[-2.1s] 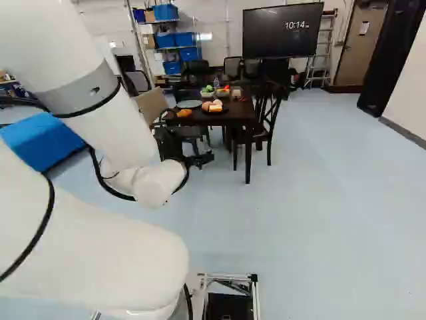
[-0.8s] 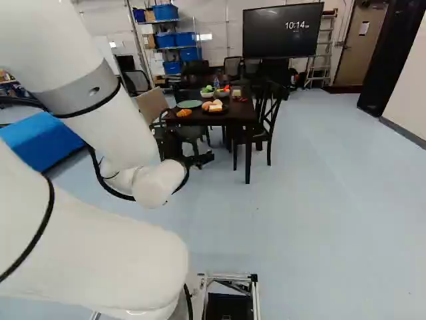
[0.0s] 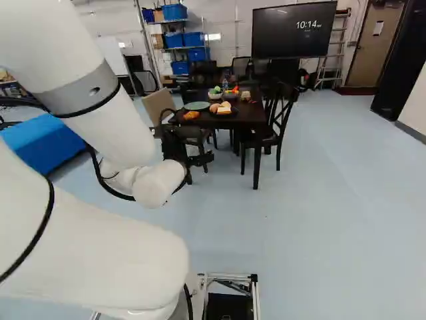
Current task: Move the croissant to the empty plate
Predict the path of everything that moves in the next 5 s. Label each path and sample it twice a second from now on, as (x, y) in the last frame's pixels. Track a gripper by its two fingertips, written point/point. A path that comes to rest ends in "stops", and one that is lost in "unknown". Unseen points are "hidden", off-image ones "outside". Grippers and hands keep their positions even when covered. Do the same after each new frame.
golden croissant: (191, 115) (206, 118) (208, 121) (209, 127) (209, 133) (206, 140) (205, 147) (204, 151) stops

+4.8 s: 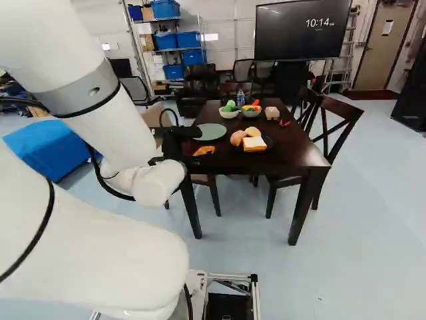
black gripper with orange fingertips: (182, 149)/(211, 153) (183, 145)/(211, 150) (183, 142)/(212, 146) (184, 138)/(212, 143) (184, 135)/(214, 140) (184, 134)/(214, 139) (183, 137)/(213, 140) (182, 138)/(212, 141) (182, 131)/(210, 139) (185, 129)/(211, 136) (188, 126)/(212, 132)

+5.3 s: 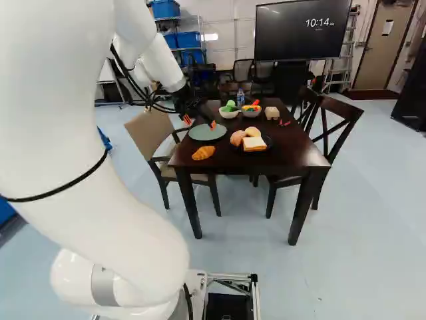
black gripper with orange fingertips: (189, 124)/(213, 129) (190, 127)/(214, 128) (187, 129)/(208, 132) (183, 131)/(202, 136) (185, 134)/(202, 141) (189, 139)/(205, 146) (193, 142)/(208, 148) (196, 144)/(211, 150) (200, 147)/(215, 155) stops

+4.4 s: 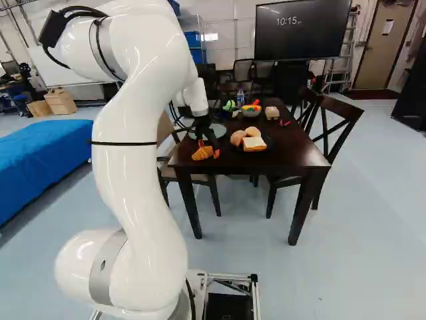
golden croissant: (204, 153) (204, 153) (204, 153) (204, 153) (204, 153) (204, 153) (203, 153) (203, 153) (203, 153) (202, 146) (200, 138)
black gripper with orange fingertips: (202, 149)/(216, 158) (202, 148)/(216, 157) (201, 148)/(216, 157) (201, 148)/(215, 157) (202, 148)/(215, 156) (202, 149)/(214, 156) (204, 149)/(212, 155) (204, 149)/(212, 155) (204, 149)/(212, 154) (203, 142)/(211, 147) (201, 134)/(209, 139)

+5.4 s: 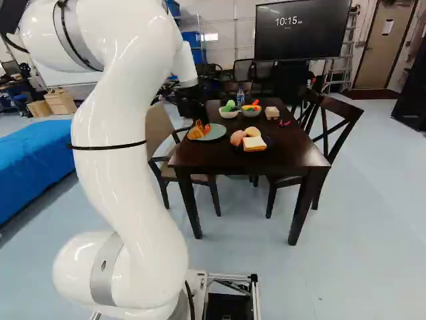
black gripper with orange fingertips: (200, 128)/(207, 132) (198, 125)/(205, 129) (199, 123)/(206, 126) (201, 123)/(208, 126) (201, 127)/(208, 130) (202, 128)/(210, 132) (198, 125)/(212, 131) (198, 124)/(212, 131) (197, 119)/(211, 127) (196, 115)/(210, 122) (195, 111)/(209, 119)

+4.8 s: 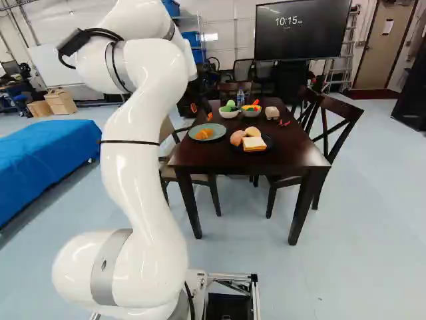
black gripper with orange fingertips: (195, 111)/(210, 120) (194, 110)/(209, 119) (193, 109)/(208, 117) (192, 110)/(209, 119) (191, 112)/(209, 121) (189, 115)/(210, 124) (186, 121)/(210, 129) (184, 128)/(210, 136) (184, 135)/(211, 141) (183, 141)/(211, 147) (183, 144)/(211, 149)

